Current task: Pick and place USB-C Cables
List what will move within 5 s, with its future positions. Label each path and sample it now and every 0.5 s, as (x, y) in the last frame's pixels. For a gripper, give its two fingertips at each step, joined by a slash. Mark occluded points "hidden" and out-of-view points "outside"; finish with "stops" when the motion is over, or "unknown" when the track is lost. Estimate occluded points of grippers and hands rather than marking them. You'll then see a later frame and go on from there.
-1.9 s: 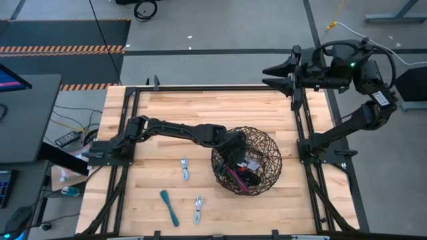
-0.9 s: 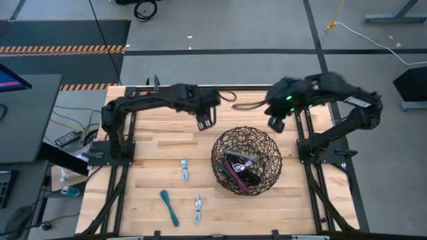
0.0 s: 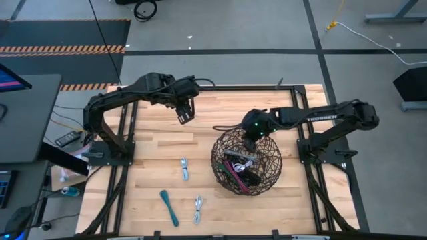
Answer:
black wire basket: (246, 161) (246, 161) (239, 152) (233, 145) stops
gray bundled cable: (241, 156) (241, 156) (233, 148) (226, 141) stops
robot's left gripper: (184, 99)/(188, 106) (184, 99)/(188, 107) (185, 99)/(189, 106) (184, 99)/(188, 106) (183, 101)/(188, 108) (178, 119)/(185, 125) (179, 148)/(188, 152) (181, 172)/(187, 174) (186, 173)/(193, 173) (197, 179)/(203, 183) (193, 199)/(198, 204)
robot's right gripper: (242, 138)/(242, 138) (236, 138)/(236, 138) (218, 134)/(218, 134) (210, 123)/(210, 123) (238, 108)/(238, 108) (267, 96)/(267, 96) (264, 98)/(264, 98) (265, 94)/(265, 94) (280, 92)/(280, 92) (289, 90)/(289, 90) (286, 89)/(286, 89)

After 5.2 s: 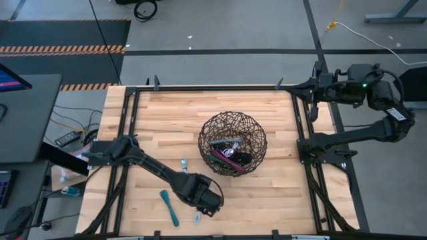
white bundled cable: (197, 210) (197, 210) (199, 210) (199, 210) hidden hidden (214, 134) (223, 119) (225, 138) hidden hidden
robot's left gripper: (195, 202)/(201, 206) (193, 206)/(203, 211) (195, 206)/(205, 211) (199, 211)/(206, 213) (202, 209)/(203, 210) (212, 176)/(213, 177) (218, 128)/(219, 129) (227, 118)/(228, 119) (231, 135)/(231, 136) (231, 150)/(231, 151) (233, 147)/(234, 153)

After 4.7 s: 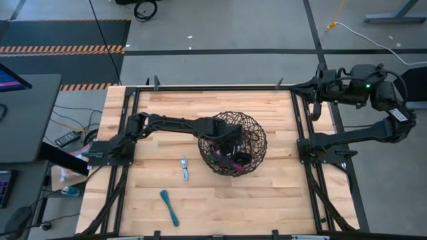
robot's left gripper: (231, 150)/(231, 151) (234, 141)/(238, 148) (232, 130)/(236, 137) (205, 153)/(212, 158) (186, 185)/(193, 191) (173, 203)/(178, 211) (175, 213)/(177, 220) (169, 204)/(167, 210) (173, 202)/(170, 207) (169, 207)/(166, 212) (171, 204)/(168, 209)
robot's right gripper: (287, 89)/(287, 88) (287, 89)/(287, 88) (287, 90)/(287, 90) (287, 91)/(287, 91) (287, 91)/(287, 91) (287, 91)/(287, 90) (287, 91)/(287, 90) (286, 92)/(286, 91) (276, 94)/(277, 94) stops

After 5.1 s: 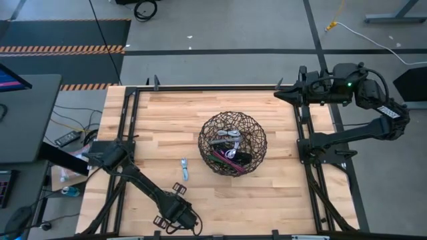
teal bundled cable: hidden hidden (222, 156) (228, 118) (232, 119) (235, 129) (234, 137) (232, 141) stops
robot's left gripper: (172, 203)/(169, 208) (183, 198)/(183, 199) (228, 158)/(228, 159) (230, 113)/(231, 114) (233, 117)/(233, 118) (235, 130)/(235, 132) (233, 133)/(234, 136) (224, 132)/(230, 138) (214, 150)/(220, 156) (202, 164)/(209, 167) (201, 168)/(209, 171)
robot's right gripper: (274, 95)/(274, 95) (274, 95)/(274, 95) (274, 96)/(274, 95) (274, 97)/(274, 96) (277, 96)/(277, 95) (291, 92)/(291, 92) (293, 94)/(293, 94) (293, 95)/(292, 94) (292, 96)/(292, 95) (292, 98)/(292, 97) (292, 100)/(292, 99)

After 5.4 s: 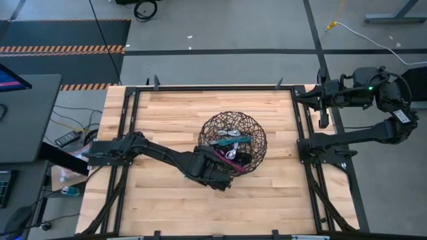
black wire basket: (232, 144) (232, 144) (232, 144) (233, 152) (237, 157) (238, 158) (238, 158) (238, 158) (239, 157) (241, 152) (242, 152)
gray bundled cable: (225, 141) (225, 141) (225, 141) (230, 145) (234, 151) (236, 152) (236, 152) (236, 152) (236, 151) (238, 147) (238, 146)
white bundled cable: (229, 133) (229, 133) (229, 133) (235, 139) (242, 147) (243, 149) (243, 149) (243, 149) (243, 148) (245, 144) (245, 143)
teal bundled cable: (232, 141) (232, 141) (232, 141) (236, 147) (240, 154) (241, 155) (241, 155) (241, 155) (241, 154) (243, 149) (244, 149)
robot's left gripper: (201, 166)/(210, 168) (196, 173)/(205, 175) (185, 176)/(193, 178) (179, 172)/(186, 175) (179, 164)/(186, 166) (180, 143)/(188, 145) (180, 138)/(188, 140) stops
robot's right gripper: (292, 100)/(292, 100) (292, 100)/(292, 100) (291, 100)/(291, 99) (292, 102)/(291, 101) (292, 100)/(291, 100) (279, 119)/(279, 119) (249, 140)/(249, 140) (245, 146)/(245, 146) (247, 134)/(247, 134) (249, 126)/(249, 126) (242, 121)/(242, 121)

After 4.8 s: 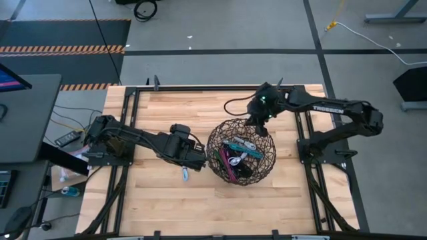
robot's left gripper: (181, 139)/(189, 141) (181, 140)/(189, 143) (178, 153)/(186, 155) (181, 164)/(189, 164) (179, 175)/(187, 174) (182, 165)/(188, 166) (181, 165)/(189, 167) (181, 169)/(189, 171) (183, 174)/(190, 176) stops
robot's right gripper: (245, 125)/(245, 125) (254, 115)/(254, 115) (279, 112)/(279, 112) (283, 113)/(283, 113) (291, 112)/(291, 112) (296, 112)/(296, 112) stops

